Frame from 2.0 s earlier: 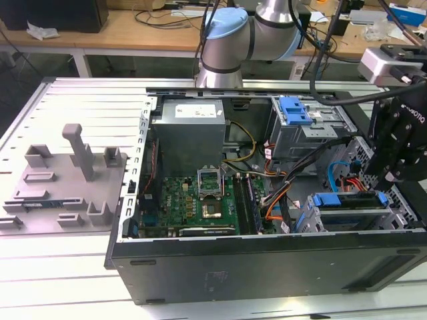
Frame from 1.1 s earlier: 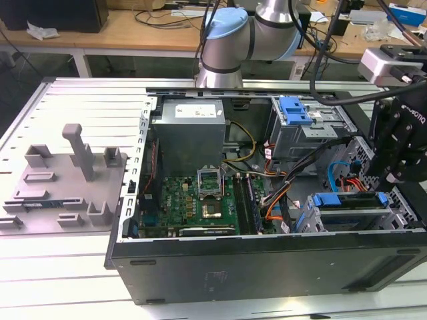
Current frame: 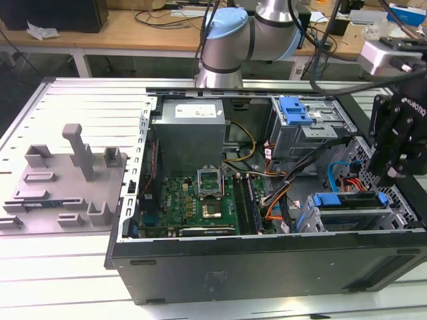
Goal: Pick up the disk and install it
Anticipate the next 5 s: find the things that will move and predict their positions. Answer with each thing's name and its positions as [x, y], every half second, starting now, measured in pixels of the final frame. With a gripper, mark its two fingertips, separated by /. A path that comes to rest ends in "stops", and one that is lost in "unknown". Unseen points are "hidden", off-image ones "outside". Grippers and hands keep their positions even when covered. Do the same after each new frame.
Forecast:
gripper: [372, 170]/[381, 183] [371, 160]/[380, 171] [361, 157]/[371, 167] [361, 159]/[369, 168] [355, 159]/[363, 168] [353, 159]/[361, 168] [352, 158]/[360, 167] [350, 159]/[358, 168] stops

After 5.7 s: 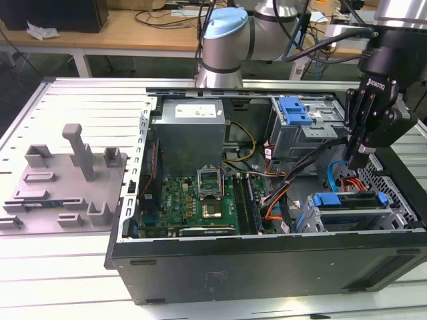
gripper: [350, 160]/[355, 165] [350, 160]/[355, 165] [351, 162]/[353, 164] [347, 163]/[349, 165] [348, 164]/[349, 166] [347, 163]/[349, 165] [343, 159]/[345, 162] [344, 158]/[345, 161] [345, 161]/[347, 164] [348, 166]/[350, 169] [351, 171]/[353, 174]

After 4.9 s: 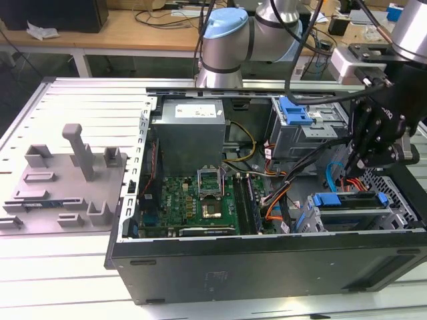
gripper: [351, 170]/[352, 173] [355, 175]/[356, 178] [357, 178]/[359, 181] [357, 178]/[359, 181] [357, 178]/[358, 182] [357, 180]/[358, 183] [356, 181]/[358, 185] [356, 183]/[358, 187] [355, 185]/[357, 188] stops

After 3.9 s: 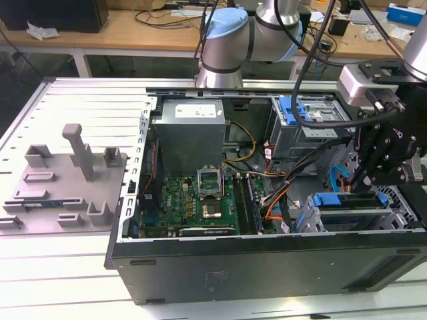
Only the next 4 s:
gripper: [356, 184]/[357, 188] [355, 186]/[357, 189] [355, 186]/[357, 190] [354, 188]/[356, 191] [352, 190]/[354, 193] [352, 188]/[354, 193] [359, 177]/[362, 185] [366, 166]/[369, 173] [367, 169]/[368, 170]

